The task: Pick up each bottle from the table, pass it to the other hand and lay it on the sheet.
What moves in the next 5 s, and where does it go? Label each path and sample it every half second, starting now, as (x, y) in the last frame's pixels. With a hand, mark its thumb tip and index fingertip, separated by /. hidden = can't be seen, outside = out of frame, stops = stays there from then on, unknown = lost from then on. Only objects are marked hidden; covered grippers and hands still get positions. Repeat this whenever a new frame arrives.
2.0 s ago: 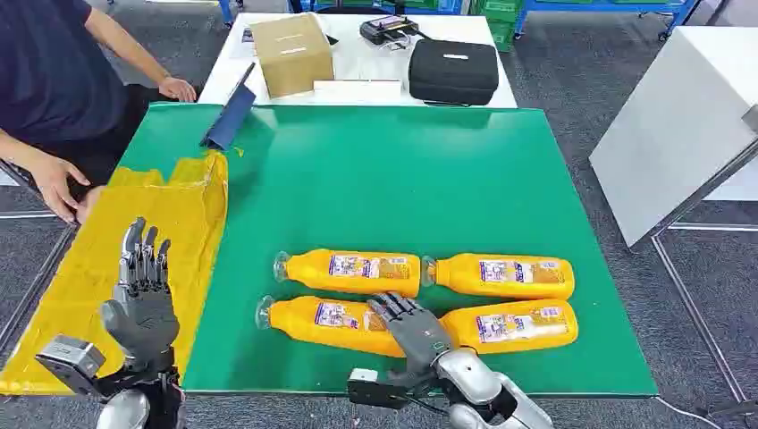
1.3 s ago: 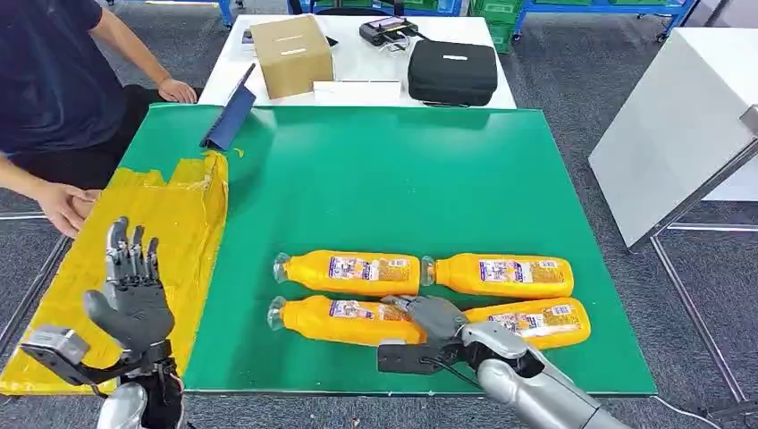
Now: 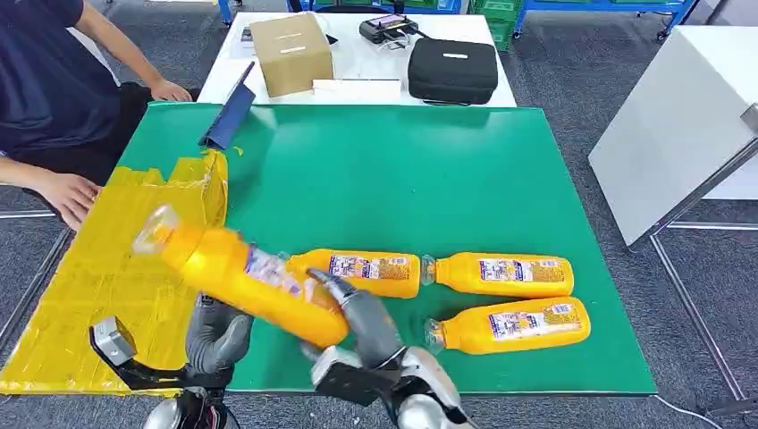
orange detergent bottle: (246, 281) (204, 308) (209, 308) (216, 298) (222, 290) (237, 298) (239, 295) (237, 294) stops
left robot hand: (243, 320)/(204, 255) (226, 318)/(203, 244) (235, 318)/(222, 255) (239, 316)/(215, 260) (232, 317)/(209, 260) (248, 327)/(239, 263) (254, 322)/(244, 260) (245, 310)/(240, 256) (209, 288)/(225, 231) (127, 241)/(191, 173) (97, 269)/(165, 191)
right robot hand: (304, 346)/(309, 273) (269, 365)/(263, 293) (274, 364)/(267, 291) (318, 337)/(317, 262) (370, 294)/(382, 217) (373, 281)/(383, 210) (367, 283)/(374, 213) (371, 298)/(369, 233) (374, 301)/(371, 241) (377, 297)/(381, 248) (374, 297)/(385, 249)
human hand on the left: (100, 188)/(96, 204) (123, 139)/(127, 152) (124, 140)/(132, 148) (127, 136)/(135, 142) (129, 133)/(135, 141) (124, 142)/(128, 150) (117, 139)/(123, 149) (120, 148)/(124, 157) (121, 153)/(125, 163) (117, 158)/(123, 173) (159, 263)/(154, 289)

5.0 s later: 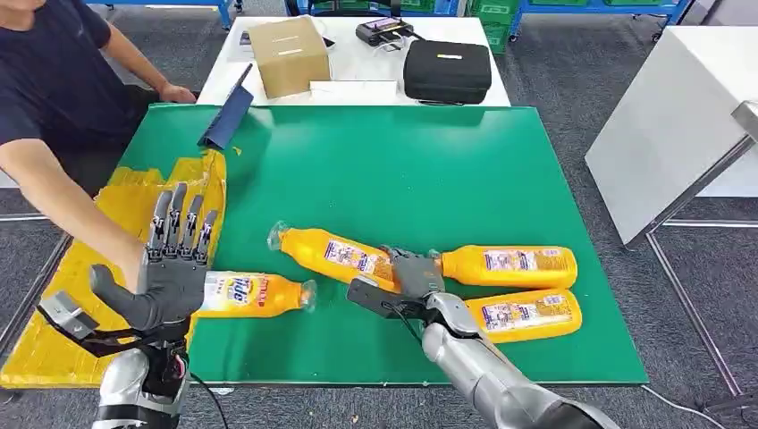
orange detergent bottle: (232, 294) (30, 264) (77, 215) (125, 166) (173, 116) stops
orange detergent bottle: (346, 260) (383, 196) (323, 228) (263, 261) (204, 294) (188, 289) (173, 285) (160, 289) (150, 305) (150, 312) (162, 305)
left robot hand: (97, 269)/(165, 191) (114, 283)/(171, 212) (151, 298)/(189, 225) (189, 313)/(208, 237) (226, 328)/(227, 250) (209, 320)/(199, 251) (192, 312)/(171, 253) (180, 313)/(157, 258) (177, 328)/(164, 269) (178, 338)/(171, 277) (185, 341)/(178, 280)
right robot hand: (374, 297)/(385, 249) (377, 263)/(417, 218) (338, 295)/(365, 240) (298, 326)/(313, 262) (259, 358)/(262, 283) (334, 352)/(341, 273) (408, 346)/(419, 263) (473, 338)/(480, 254) (525, 328)/(514, 246) (549, 327)/(535, 246) (534, 342)/(535, 258)
human hand on the left: (159, 263)/(154, 289) (24, 232)/(9, 251) (69, 199)/(63, 219) (115, 167)/(117, 186) (161, 134)/(171, 154) (159, 132)/(170, 151) stops

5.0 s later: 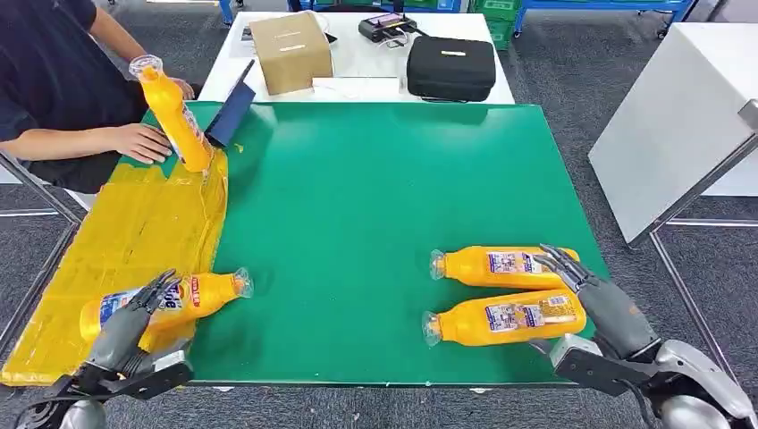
orange detergent bottle: (162, 305) (159, 305) (142, 301) (24, 273) (18, 167) (131, 116) stops
orange detergent bottle: (505, 319) (505, 319) (505, 319) (505, 319) (493, 297) (507, 311) (516, 310) (474, 284) (397, 242) (341, 234) (300, 248)
orange detergent bottle: (507, 267) (507, 267) (507, 267) (507, 267) (500, 252) (495, 244) (489, 242) stops
left robot hand: (185, 341)/(178, 280) (2, 292)/(63, 207) (0, 297)/(58, 192) (0, 280)/(72, 188) (2, 275)/(78, 184) (6, 268)/(78, 185) (14, 264)/(84, 186) (53, 269)/(113, 194) (111, 282)/(158, 208) (158, 288)/(186, 217) (200, 291)/(202, 222)
right robot hand: (534, 342)/(535, 258) (580, 370)/(563, 292) (570, 363)/(558, 290) (548, 348)/(544, 276) (497, 322)/(499, 270) (508, 337)/(500, 283) (511, 334)/(514, 287) (467, 316)/(484, 269) (393, 287)/(423, 234) (343, 284)/(374, 228) (308, 300)/(332, 240)
human hand on the left: (160, 130)/(172, 147) (122, 192)/(126, 207) (78, 263)/(71, 290) (24, 243)/(47, 275) (24, 147)/(36, 182) (133, 137)/(156, 156) (119, 143)/(130, 154) (114, 144)/(120, 151) stops
human hand on the right: (166, 94)/(185, 101) (165, 92)/(182, 100) (165, 92)/(182, 100) (165, 92)/(182, 100) (165, 92)/(182, 100) (168, 92)/(187, 100) (135, 80)/(152, 87) (111, 65)/(127, 70) (94, 48)/(108, 50) (86, 41)/(100, 41) (86, 41)/(100, 41)

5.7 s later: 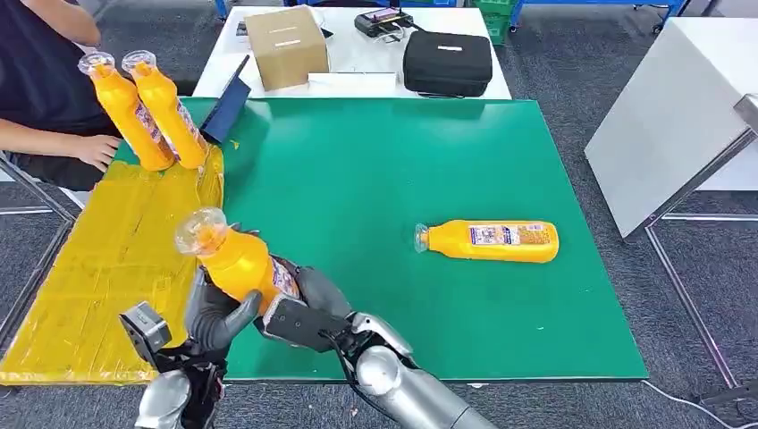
orange detergent bottle: (243, 268) (246, 270) (210, 268) (174, 266) (172, 276) (178, 290) (185, 288) (187, 287) (159, 262) (111, 206) (83, 110)
left robot hand: (257, 295)/(225, 230) (261, 300)/(235, 231) (230, 292)/(198, 231) (200, 285)/(162, 231) (213, 300)/(185, 244) (236, 321)/(223, 261) (249, 325)/(234, 265) (239, 316)/(235, 260) (210, 300)/(235, 238) (180, 286)/(235, 213) (178, 284)/(237, 210)
right robot hand: (259, 322)/(272, 257) (264, 325)/(276, 261) (332, 307)/(344, 242) (401, 290)/(412, 223) (462, 265)/(464, 203) (522, 238)/(513, 183) (534, 229)/(522, 178) (528, 232)/(528, 181) (528, 250)/(537, 196) (530, 272)/(540, 215) (513, 273)/(515, 217)
human hand on the left: (116, 139)/(121, 146) (116, 137)/(121, 145) (116, 137)/(121, 145) (116, 137)/(121, 145) (118, 138)/(123, 145) (121, 139)/(126, 146) (125, 140)/(130, 147) (114, 164)/(117, 177) (98, 187)/(97, 215) (89, 185)/(88, 224) (102, 140)/(122, 160)
human hand on the right: (85, 40)/(100, 40) (86, 40)/(101, 39) (88, 41)/(102, 41) (89, 42)/(103, 42) (86, 31)/(89, 35) (82, 17)/(72, 25) (89, 35)/(77, 46) (107, 59)/(110, 70) (114, 64)/(128, 74) stops

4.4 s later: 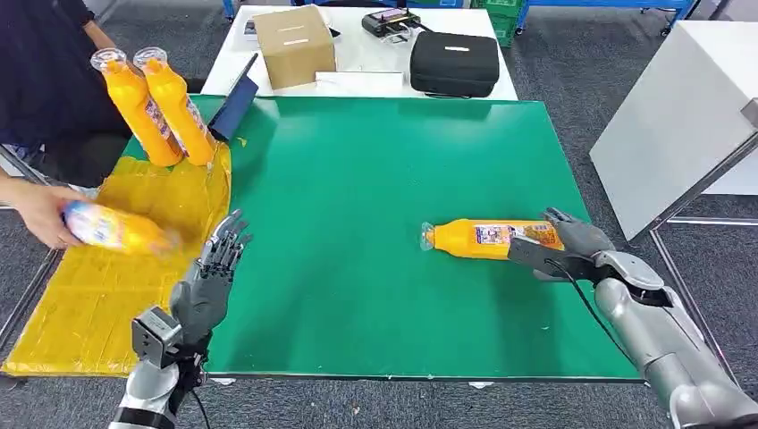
orange detergent bottle: (121, 230) (73, 110) (104, 111) (106, 114) (100, 113) stops
orange detergent bottle: (495, 239) (491, 238) (485, 247) (470, 243) (428, 225) (378, 226) (291, 262) (260, 285) (257, 289) (253, 292) (251, 294)
left robot hand: (181, 287)/(235, 213) (176, 284)/(236, 210) (188, 273)/(247, 203) (188, 265)/(249, 201) (173, 278)/(229, 213) (179, 288)/(207, 213) (228, 306)/(216, 216) (259, 321)/(240, 223) (268, 327)/(255, 237) (271, 328)/(263, 255) (269, 329)/(261, 258)
right robot hand: (533, 271)/(545, 214) (520, 273)/(522, 216) (496, 277)/(498, 226) (474, 271)/(479, 227) (427, 260)/(442, 217) (379, 269)/(404, 219) (311, 307)/(321, 244) (286, 327)/(287, 263) (282, 330)/(284, 268) (278, 332)/(282, 271) (276, 335)/(277, 273)
human hand on the left: (86, 197)/(80, 239) (97, 140)/(117, 160) (104, 117)/(121, 131) (90, 78)/(102, 85) (83, 72)/(97, 76) (78, 67)/(92, 70) (73, 48)/(87, 51) (70, 39)/(83, 44) (84, 74)/(96, 82) (107, 133)/(117, 142) (105, 131)/(115, 142)
human hand on the right: (111, 58)/(126, 69) (111, 58)/(126, 69) (113, 58)/(129, 66) (108, 55)/(126, 61) (91, 49)/(109, 56) (79, 42)/(94, 51) (67, 24)/(80, 23) (63, 22)/(73, 13) (101, 48)/(114, 45) (162, 85)/(181, 94) (162, 85)/(182, 94)

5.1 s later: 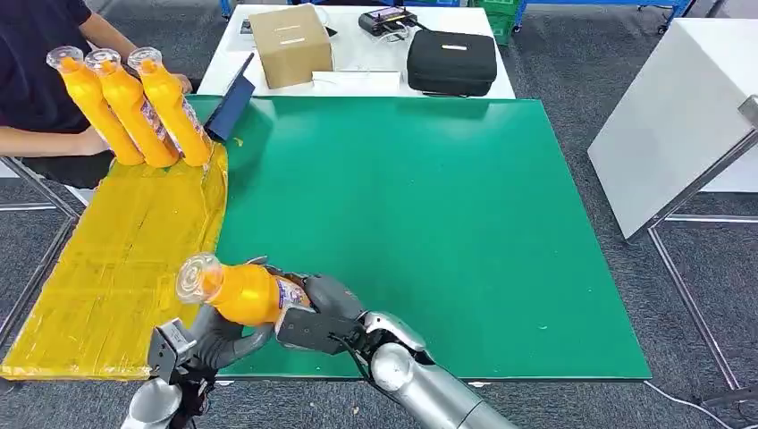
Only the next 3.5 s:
orange detergent bottle: (250, 294) (198, 274) (167, 260) (167, 265) (172, 276) (176, 277) (179, 273) (179, 271)
left robot hand: (269, 329)/(261, 258) (223, 299)/(194, 239) (192, 286)/(157, 228) (197, 294)/(172, 233) (209, 306)/(197, 241) (194, 294)/(203, 226) (141, 259)/(172, 187) (104, 241)/(139, 165)
right robot hand: (276, 335)/(276, 274) (306, 308)/(314, 232) (375, 287)/(376, 217) (399, 270)/(394, 204) (410, 254)/(400, 190) (406, 256)/(397, 191) (386, 274)/(384, 201) (378, 282)/(380, 204)

